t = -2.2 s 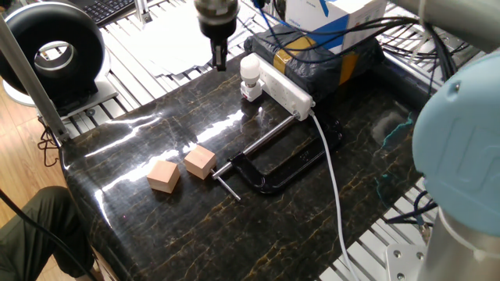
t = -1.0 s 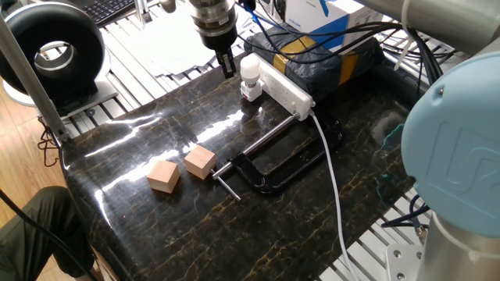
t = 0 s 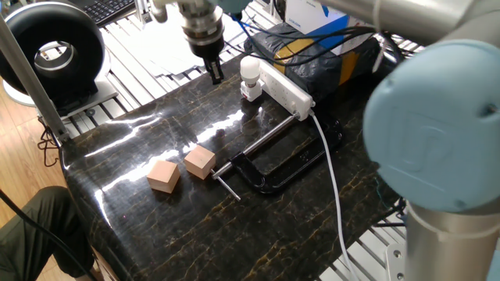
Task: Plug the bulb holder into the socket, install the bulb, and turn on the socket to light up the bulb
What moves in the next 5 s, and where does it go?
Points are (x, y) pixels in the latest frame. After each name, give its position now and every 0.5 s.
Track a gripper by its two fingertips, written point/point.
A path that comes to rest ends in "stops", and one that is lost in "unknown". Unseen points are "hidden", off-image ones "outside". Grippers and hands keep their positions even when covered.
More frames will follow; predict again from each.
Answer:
gripper: (216, 82)/(216, 82) (224, 92)/(224, 92) (235, 97)/(235, 96) (242, 97)/(241, 97) (243, 90)/(243, 90) (246, 87)/(245, 87) (249, 86)/(249, 85) (251, 86)/(251, 86) (249, 88)/(249, 88) (247, 91)/(247, 91) (244, 95)/(244, 95)

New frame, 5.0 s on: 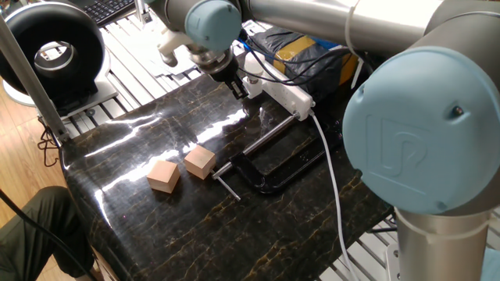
gripper: (244, 95)/(244, 95) (239, 91)/(238, 88) (236, 79)/(230, 69) (232, 77)/(225, 67) (227, 82)/(220, 71) (227, 74)/(218, 62) (231, 63)/(217, 50) (230, 61)/(217, 48) (236, 45)/(222, 34) (248, 43)/(232, 33) (260, 47)/(243, 37)

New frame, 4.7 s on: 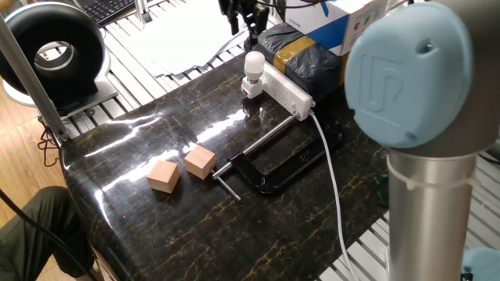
gripper: (252, 45)/(236, 35) (260, 48)/(243, 38) (259, 52)/(243, 41) (263, 57)/(246, 46) (262, 60)/(245, 49) (262, 63)/(245, 52) (260, 64)/(246, 54) (258, 64)/(247, 57) (256, 61)/(251, 57) (255, 60)/(249, 55) (252, 57)/(237, 46)

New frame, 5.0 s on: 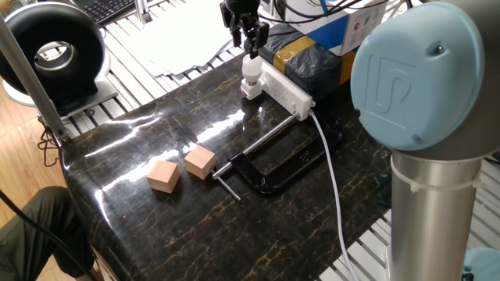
gripper: (252, 57)/(237, 46) (256, 60)/(240, 50) (258, 62)/(243, 53) (255, 65)/(244, 58) (254, 64)/(244, 56) (252, 61)/(234, 49) (256, 64)/(237, 53) (259, 67)/(240, 55) (258, 69)/(240, 58) (256, 71)/(242, 62) (255, 71)/(244, 64)

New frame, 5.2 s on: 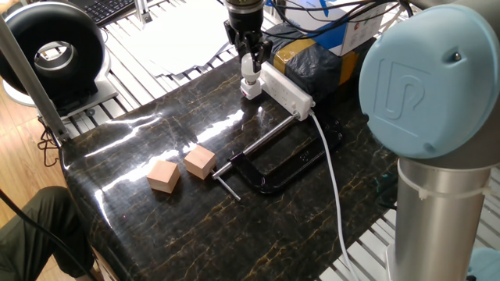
gripper: (255, 71)/(244, 64) (253, 71)/(245, 64) (252, 71)/(246, 65) (252, 71)/(248, 66) (251, 72)/(249, 68) (250, 71)/(249, 68) (249, 71)/(248, 68) (247, 70)/(247, 68) stops

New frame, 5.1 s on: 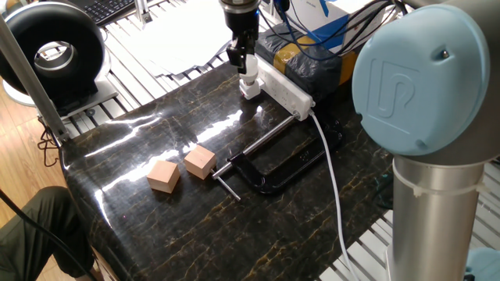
gripper: (243, 69)/(244, 67) (243, 67)/(246, 64) (239, 72)/(248, 59) (239, 69)/(249, 50) (238, 69)/(244, 48) (243, 75)/(239, 55) (241, 76)/(231, 59) (240, 72)/(228, 58) (246, 69)/(233, 57) stops

